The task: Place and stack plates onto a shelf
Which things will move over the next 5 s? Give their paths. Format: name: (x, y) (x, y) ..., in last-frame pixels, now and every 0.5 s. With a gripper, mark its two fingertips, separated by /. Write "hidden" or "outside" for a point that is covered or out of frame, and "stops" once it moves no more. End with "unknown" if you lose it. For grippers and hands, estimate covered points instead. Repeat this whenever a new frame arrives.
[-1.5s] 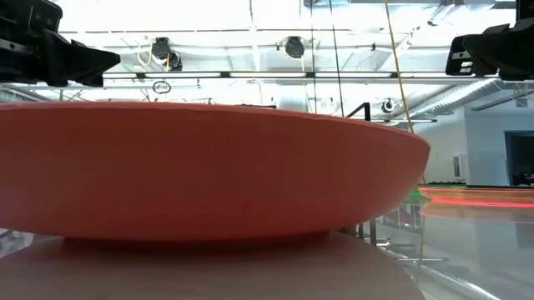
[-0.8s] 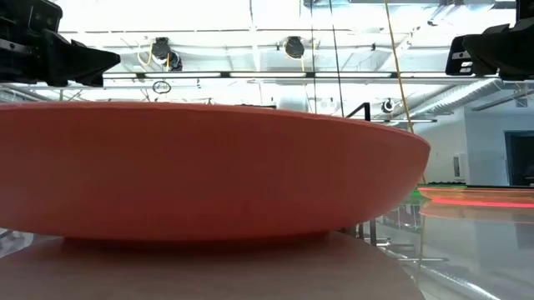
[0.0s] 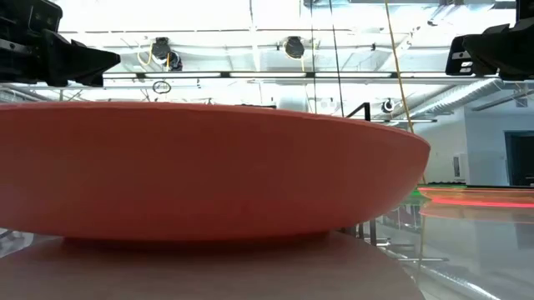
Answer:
robot's right gripper: (465, 54)/(465, 54) (465, 53)/(465, 53) (464, 54)/(464, 54) (463, 42)/(463, 42) outside (438, 8)/(438, 8) (405, 40)/(405, 40) (382, 54)/(382, 54) (368, 80)/(368, 80) (363, 94)/(363, 94) (355, 85)/(355, 85)

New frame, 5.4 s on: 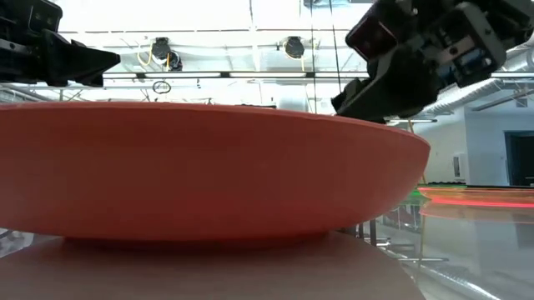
red plate: (199, 171) (199, 171) (186, 151) (174, 131) (154, 159) (150, 167) (150, 167) (150, 167) (198, 112) (249, 52) (279, 3)
robot's right gripper: (340, 105)/(329, 114) (378, 99)/(356, 114) (358, 73)/(340, 95) (316, 149)/(309, 169) (305, 126)/(299, 149) (298, 128)/(297, 152) (276, 122)/(277, 145) (274, 127)/(276, 146) (278, 172)/(280, 191) (276, 149)/(276, 150) (277, 16)/(277, 16)

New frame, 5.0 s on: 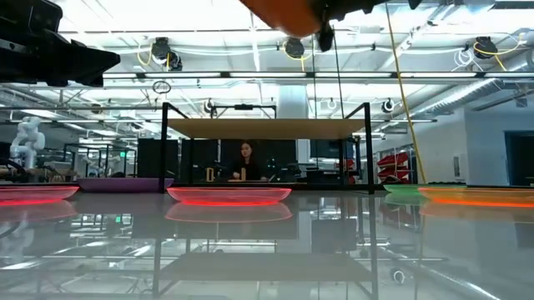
red plate: (279, 3) (273, 50) (295, 112) (299, 112) stops
robot's left gripper: (119, 59)/(117, 58) (119, 59)/(117, 58) (119, 59)/(117, 58) (119, 59)/(117, 58) (119, 59)/(117, 58) (119, 59)/(117, 58) (122, 53)/(119, 51) (117, 14)/(114, 11) (138, 20)/(139, 20) (138, 104)/(140, 108) (120, 148)/(124, 157)
robot's right gripper: (277, 16)/(277, 16) (302, 62)/(302, 62) (319, 115)/(319, 116) (324, 118)/(327, 120) (314, 43)/(317, 52) outside outside (365, 21)/(360, 30) (362, 2)/(361, 9) (347, 23)/(348, 27) (346, 25)/(347, 30)

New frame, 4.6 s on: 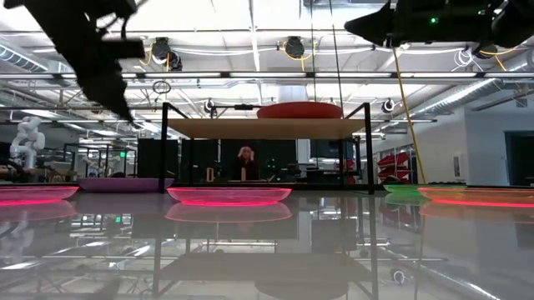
purple plate: (125, 184) (125, 184) (125, 184) (129, 172) (147, 111) (165, 49) (279, 29) (303, 77) (301, 81) (302, 89) (303, 105)
robot's left gripper: (131, 116)/(134, 123) (120, 153)/(124, 163) (122, 175)/(124, 187) (115, 189)/(115, 191) (110, 143)/(111, 143) (177, 47)/(178, 47) (276, 35)/(277, 36) (295, 76)/(295, 78) (294, 75)/(295, 76) (294, 73)/(296, 77) (278, 42)/(283, 49)
robot's right gripper: (346, 24)/(347, 28) (346, 26)/(347, 30) (346, 28)/(347, 32) (346, 28)/(347, 32) (346, 28)/(347, 32) (347, 20)/(348, 25) (366, 3)/(368, 8) (373, 5)/(374, 10) stops

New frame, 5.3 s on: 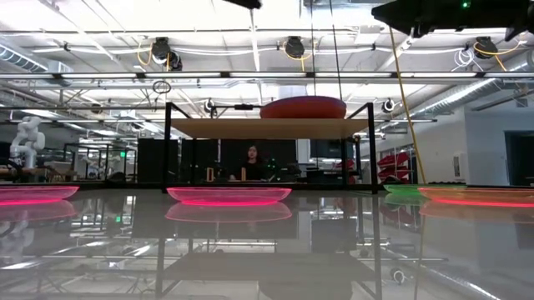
beige plate: hidden hidden hidden hidden hidden hidden hidden (280, 24) (289, 58) (299, 92) (300, 95)
robot's left gripper: (254, 8)/(260, 8) (219, 35)/(225, 27) (212, 30)/(218, 21) (214, 38)/(220, 30) (214, 38)/(220, 29) (214, 38)/(220, 29) (214, 38)/(219, 27) (214, 39)/(219, 27) (214, 40)/(219, 27) (213, 43)/(219, 30) (211, 45)/(218, 33)
robot's right gripper: (372, 12)/(373, 17) (367, 38)/(367, 44) (393, 42)/(380, 59) (521, 122)/(488, 140) outside/(527, 171) outside (386, 50)/(386, 50) outside (305, 67)/(305, 67) (324, 90)/(325, 90) (320, 73)/(324, 75)

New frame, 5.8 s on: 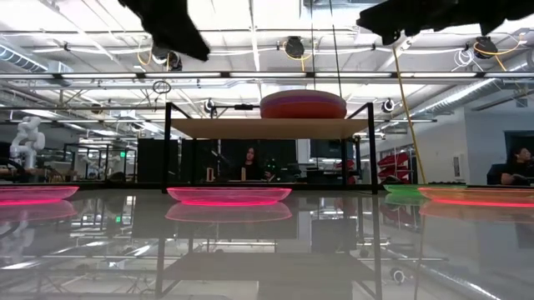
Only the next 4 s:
opaque pink plate: hidden hidden hidden hidden hidden (148, 71) (287, 37) (292, 42) (304, 83)
robot's left gripper: (209, 59)/(211, 53) (95, 120)/(89, 99) outside (4, 190)/outside outside (193, 94)/(193, 93) (255, 29)/(255, 29) (262, 49)/(263, 48) (275, 81)/(276, 81)
robot's right gripper: (362, 13)/(357, 20) (366, 10)/(361, 16) (366, 11)/(361, 17) (366, 13)/(361, 20) (366, 14)/(361, 20) (368, 9)/(363, 15) (372, 2)/(367, 9) stops

